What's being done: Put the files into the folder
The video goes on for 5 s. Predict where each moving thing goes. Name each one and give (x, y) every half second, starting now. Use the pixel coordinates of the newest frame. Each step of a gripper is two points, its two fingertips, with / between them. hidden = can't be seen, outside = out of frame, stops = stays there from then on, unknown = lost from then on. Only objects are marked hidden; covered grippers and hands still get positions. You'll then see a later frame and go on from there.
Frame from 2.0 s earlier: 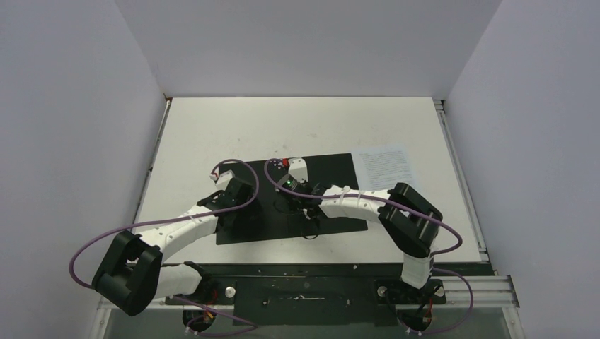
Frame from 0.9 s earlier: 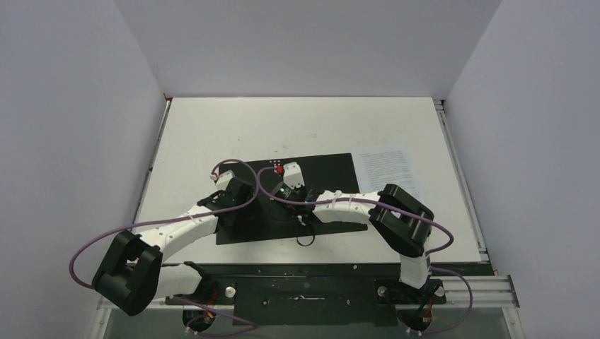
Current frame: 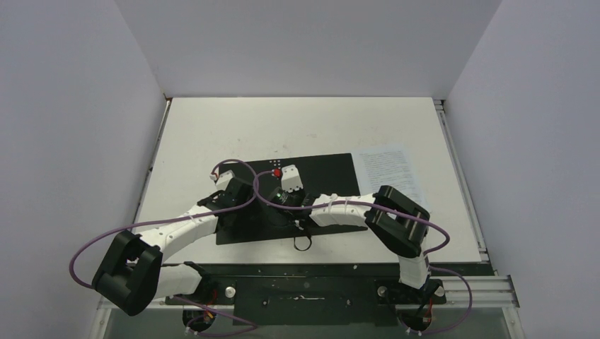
metal lever of the folder clip: hidden hidden hidden hidden (302, 198) (301, 198) (301, 198) (299, 194) (297, 189) stops
robot's left gripper: (235, 221)/(258, 211) (235, 221)/(258, 211) (235, 221)/(257, 211) (235, 221)/(257, 211) (236, 223)/(259, 213) (240, 224)/(263, 216) (244, 223)/(267, 215) (244, 222)/(267, 214) (244, 222)/(267, 215) (244, 222)/(267, 215) (260, 195)/(284, 189)
robot's right gripper: (297, 202)/(299, 202) (298, 202)/(299, 202) (296, 196)/(298, 195) (302, 187)/(304, 187) (309, 188)/(310, 188) (297, 200)/(298, 200) (290, 200)/(291, 200) (290, 189)/(291, 189) (291, 179)/(292, 180) (292, 170)/(295, 170) (328, 157)/(346, 159)

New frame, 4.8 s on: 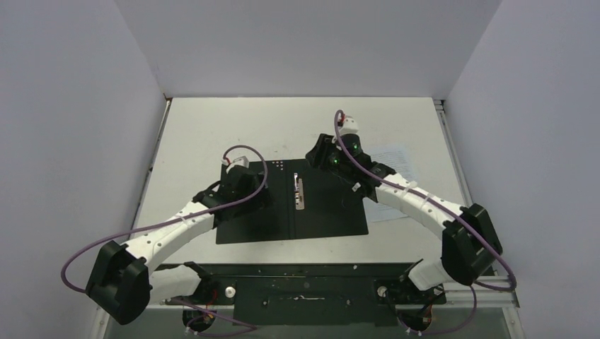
printed paper sheet with widely spaced text: (391, 183) (391, 183) (391, 183) (391, 182) (391, 182) (390, 180) (390, 179) (391, 176) (393, 167) (393, 148) (372, 129)
robot's left gripper: (250, 208)/(274, 200) (285, 189)/(308, 184) (332, 177)/(353, 174) (352, 175)/(372, 173) (356, 178)/(375, 176) (356, 179)/(375, 177) (357, 179)/(375, 177) (357, 179)/(376, 177) (355, 179)/(374, 176) (348, 153)/(364, 148) (336, 154)/(349, 146)
robot's right gripper: (308, 155)/(319, 156) (360, 154)/(386, 161) (403, 158)/(427, 171) (412, 170)/(433, 185) (402, 174)/(421, 189) (400, 172)/(416, 185) (403, 179)/(408, 183) (410, 176)/(411, 177) (414, 166)/(416, 167) (415, 146)/(416, 147) (398, 132)/(399, 133)

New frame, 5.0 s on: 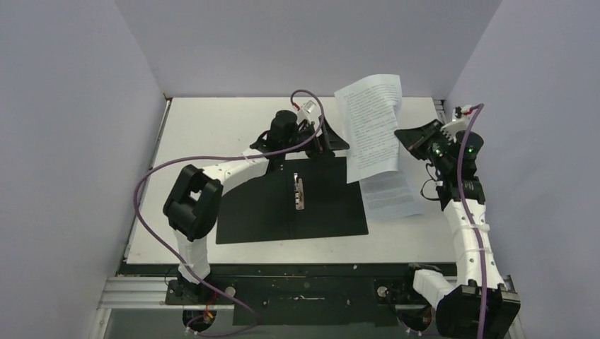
printed paper sheet with widely spaced text: (370, 127) (332, 130) (327, 137) (322, 146) (318, 156) (319, 164) (321, 169) (326, 170) (326, 169) stops
robot's left gripper: (335, 153)/(348, 145) (324, 153)/(331, 145) (316, 151)/(318, 149) (313, 151)/(313, 151) (305, 160)/(306, 160) (299, 174)/(299, 174) (300, 178)/(300, 178) (301, 180)/(301, 180) (300, 179)/(300, 180) (300, 178)/(300, 179) (282, 168)/(292, 172)
robot's right gripper: (396, 132)/(397, 132) (364, 133)/(365, 134) (359, 137)/(359, 137) (356, 144)/(358, 145) (351, 149)/(364, 149) (353, 160)/(358, 153) (351, 177)/(346, 162) (351, 181)/(350, 170) (345, 179)/(346, 172) (343, 176)/(343, 174) (340, 168)/(340, 167)

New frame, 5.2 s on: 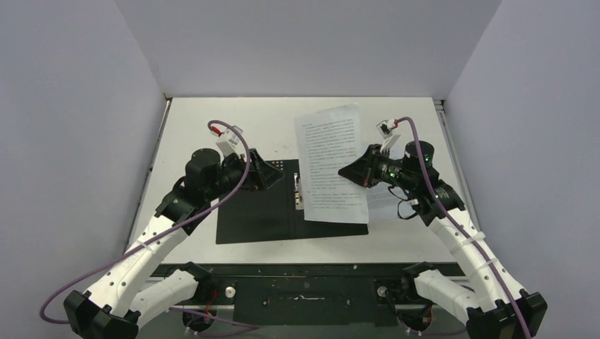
printed paper sheet with widely spaced text: (332, 166) (334, 176) (330, 186) (328, 186) (326, 188) (326, 190) (329, 193) stops
robot's left gripper: (267, 173)/(283, 173) (258, 194)/(279, 189) (255, 198)/(276, 191) (255, 198)/(277, 191) (256, 197)/(277, 191) (257, 198)/(278, 191) (258, 198)/(279, 192) (258, 199)/(279, 193) (258, 199)/(279, 193) (262, 200)/(284, 195) (300, 184)/(322, 183)
robot's right gripper: (339, 171)/(340, 170) (338, 177)/(339, 177) (334, 183)/(335, 184) (332, 184)/(333, 184) (330, 189)/(331, 189) (331, 189)/(332, 189) (331, 192)/(339, 192) (333, 190)/(349, 192) (337, 188)/(358, 190) (348, 183)/(373, 185) (385, 163)/(409, 173)

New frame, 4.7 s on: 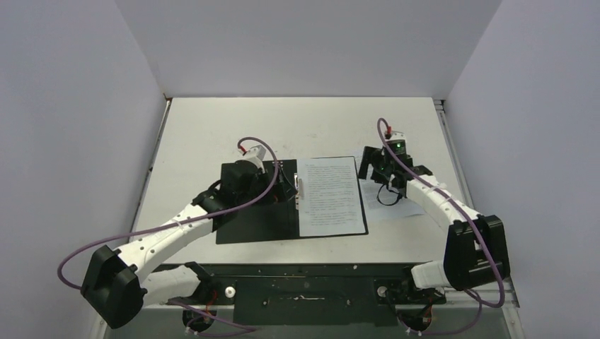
printed paper sheet with dense text: (390, 183) (390, 183) (390, 183) (390, 183) (390, 183) (390, 180) (398, 174) (407, 167) (408, 158) (378, 140) (338, 138)
robot's left gripper: (274, 194)/(296, 191) (320, 181)/(342, 181) (364, 179)/(385, 179) (377, 179)/(396, 179) (372, 183)/(392, 182) (373, 182)/(392, 181) (376, 183)/(394, 182) (377, 185)/(394, 183) (373, 152)/(390, 152) (333, 163)/(347, 157) (320, 164)/(328, 158)
robot's right gripper: (360, 172)/(386, 178) (395, 164)/(418, 177) (411, 168)/(432, 184) (406, 181)/(426, 197) (401, 176)/(419, 192) (396, 174)/(411, 189) (398, 188)/(400, 190) (408, 179)/(409, 180) (414, 161)/(415, 162) (396, 142)/(396, 143) (353, 142)/(353, 143)

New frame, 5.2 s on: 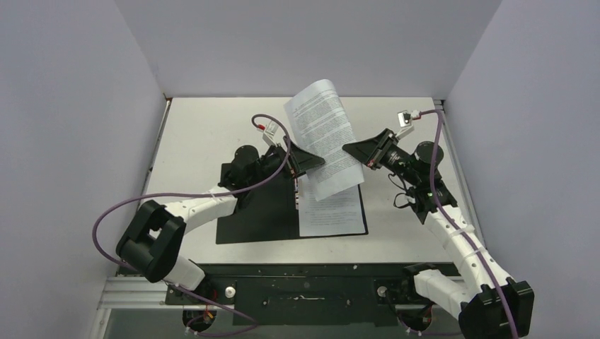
printed paper sheet with dense text: (324, 140) (321, 143) (318, 148) (315, 154) (311, 161) (306, 174) (308, 186) (316, 184) (321, 184) stops
robot's left gripper: (316, 165)/(324, 159) (308, 162)/(312, 159) (304, 160)/(307, 160) (304, 158)/(304, 158) (302, 163)/(302, 163) (295, 182)/(295, 183) (290, 194)/(290, 195) (294, 190)/(294, 191) (297, 189)/(297, 189) (298, 189)/(297, 190) (299, 184)/(299, 188)
robot's right gripper: (344, 146)/(345, 146) (338, 150)/(339, 150) (341, 156)/(341, 156) (342, 161)/(342, 161) (338, 169)/(348, 167) (342, 173)/(353, 161) (351, 192)/(347, 170) (353, 206)/(345, 189) (350, 198)/(349, 190) (342, 191)/(342, 188) (340, 182)/(340, 180)

